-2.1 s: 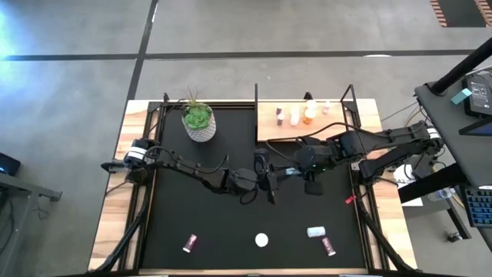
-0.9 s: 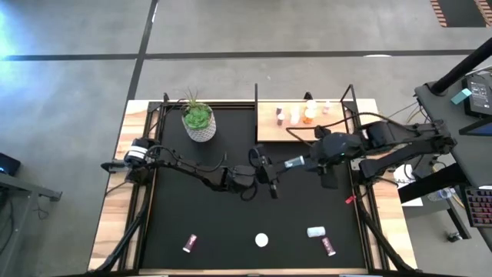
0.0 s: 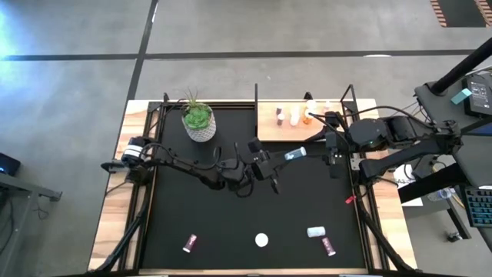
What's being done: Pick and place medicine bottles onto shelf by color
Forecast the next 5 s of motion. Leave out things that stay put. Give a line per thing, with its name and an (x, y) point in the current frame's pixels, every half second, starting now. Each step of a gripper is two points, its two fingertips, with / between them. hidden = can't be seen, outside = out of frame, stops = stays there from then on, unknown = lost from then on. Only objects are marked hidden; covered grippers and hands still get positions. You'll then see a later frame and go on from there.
light blue medicine bottle: (295, 154) (297, 155) (296, 154) (295, 154) (295, 154) (295, 147) (295, 135) hidden hidden hidden hidden
left gripper: (288, 152)/(291, 160) (290, 154)/(293, 162) (289, 152)/(292, 160) (289, 152)/(292, 160) (289, 152)/(292, 161) (274, 147)/(282, 154) (249, 139)/(265, 142) (242, 141)/(260, 142) (240, 144)/(258, 146) stops
right gripper: (304, 142)/(306, 157) (301, 144)/(303, 160) (301, 143)/(303, 158) (300, 145)/(302, 159) (300, 146)/(301, 158) (300, 141)/(300, 150) (300, 130)/(297, 138) (293, 126)/(291, 134) (285, 124)/(283, 132) (280, 123)/(278, 131) (280, 124)/(279, 131)

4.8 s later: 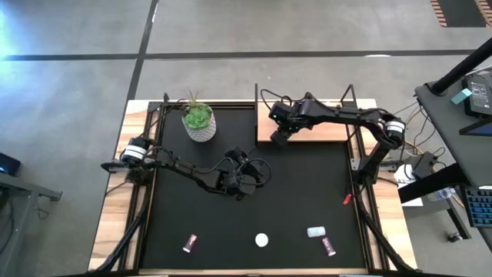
left gripper: (238, 146)/(256, 148) (238, 146)/(256, 148) (238, 146)/(256, 148) (238, 146)/(256, 148) (238, 146)/(256, 148) (239, 147)/(257, 149) (254, 159)/(264, 170) (269, 189)/(271, 204) (273, 203)/(274, 219) (275, 210)/(275, 227) (275, 211)/(274, 228)
right gripper: (280, 124)/(278, 131) (281, 124)/(279, 131) (281, 124)/(279, 131) (281, 123)/(279, 131) (282, 122)/(279, 133) (288, 121)/(284, 136) (294, 139)/(292, 155) (301, 167)/(300, 183) (311, 194)/(309, 211) (320, 217)/(317, 234) (317, 221)/(315, 238)

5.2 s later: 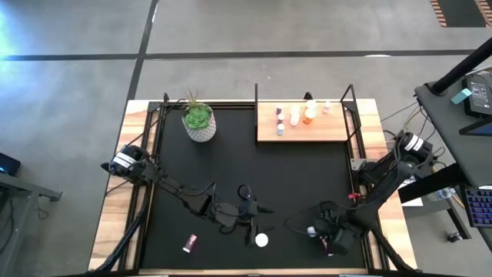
white medicine bottle: (316, 232) (316, 233) (303, 226) (297, 219) (292, 211) (288, 202) (288, 183) (284, 176) (274, 184) (273, 190) (274, 194)
left gripper: (274, 212)/(274, 229) (275, 212)/(275, 228) (278, 214)/(277, 232) (282, 209)/(281, 226) (285, 203)/(285, 221) (287, 196)/(288, 212) (284, 179)/(288, 192) (279, 172)/(283, 182) (270, 179)/(271, 190) (270, 185)/(269, 196) (270, 189)/(269, 200)
right gripper: (315, 222)/(314, 239) (315, 228)/(315, 239) (305, 220)/(304, 232) (300, 213)/(299, 225) (294, 205)/(295, 218) (292, 196)/(294, 210) (303, 182)/(306, 200) (304, 174)/(307, 194) (292, 175)/(292, 193) (281, 181)/(280, 198) (274, 185)/(273, 202)

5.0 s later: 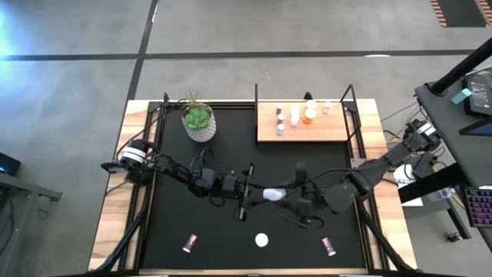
white medicine bottle: (274, 194) (274, 194) (275, 195) (276, 182) (287, 157) (295, 135) hidden hidden hidden hidden (294, 131)
left gripper: (270, 189)/(269, 200) (270, 188)/(269, 200) (271, 188)/(270, 201) (273, 176)/(274, 192) (271, 173)/(274, 188) (269, 173)/(272, 186) (267, 174)/(271, 187) (267, 175)/(271, 188) (267, 175)/(271, 188) (267, 175)/(271, 188) (269, 183)/(270, 196)
right gripper: (274, 185)/(273, 202) (276, 187)/(275, 201) (277, 189)/(276, 201) (279, 177)/(278, 189) (289, 152)/(287, 162) (296, 129)/(293, 139) (294, 126)/(292, 135) (295, 126)/(292, 136) (295, 124)/(291, 137) (297, 122)/(293, 137) (299, 135)/(296, 151)

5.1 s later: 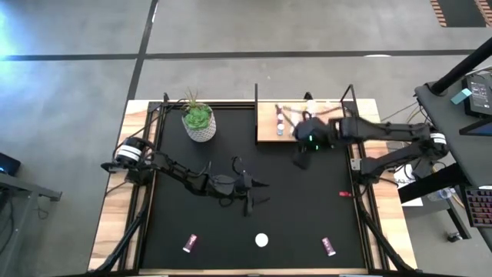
pink medicine bottle: (190, 243) (190, 243) (190, 243) (190, 243) (201, 232) (220, 214) (239, 196) (250, 172) (247, 150) (240, 155) (237, 175)
left gripper: (270, 185)/(270, 199) (231, 211)/(224, 223) (206, 232)/(193, 235) (198, 243)/(184, 239) (206, 234)/(195, 230) (221, 214)/(216, 214) (236, 195)/(237, 198) (248, 171)/(251, 176) (245, 148)/(248, 155) (237, 152)/(237, 159) (234, 173)/(233, 180)
right gripper: (299, 138)/(297, 155) (298, 156)/(298, 173) (298, 163)/(299, 180) (298, 162)/(299, 180) (298, 161)/(299, 179) (298, 159)/(298, 177) (298, 157)/(298, 175) (299, 146)/(296, 163) (297, 134)/(293, 151) (283, 136)/(282, 153) (263, 144)/(267, 158)

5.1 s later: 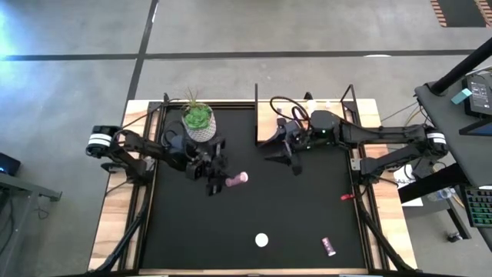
pink medicine bottle: (237, 179) (240, 180) (240, 182) (239, 183) (239, 182) (241, 177) (242, 174) (244, 173) stops
left gripper: (233, 177)/(232, 184) (235, 178)/(235, 185) (236, 180)/(235, 187) (235, 182)/(234, 189) (235, 181)/(234, 188) (237, 176)/(236, 183) (238, 172)/(237, 180) (239, 171)/(239, 179) (239, 171)/(239, 179) (243, 165)/(241, 178) (252, 158)/(247, 179)
right gripper: (259, 145)/(264, 158) (252, 160)/(257, 172) (245, 164)/(252, 176) (244, 167)/(251, 179) (245, 170)/(253, 182) (246, 169)/(252, 182) (247, 167)/(253, 180) stops

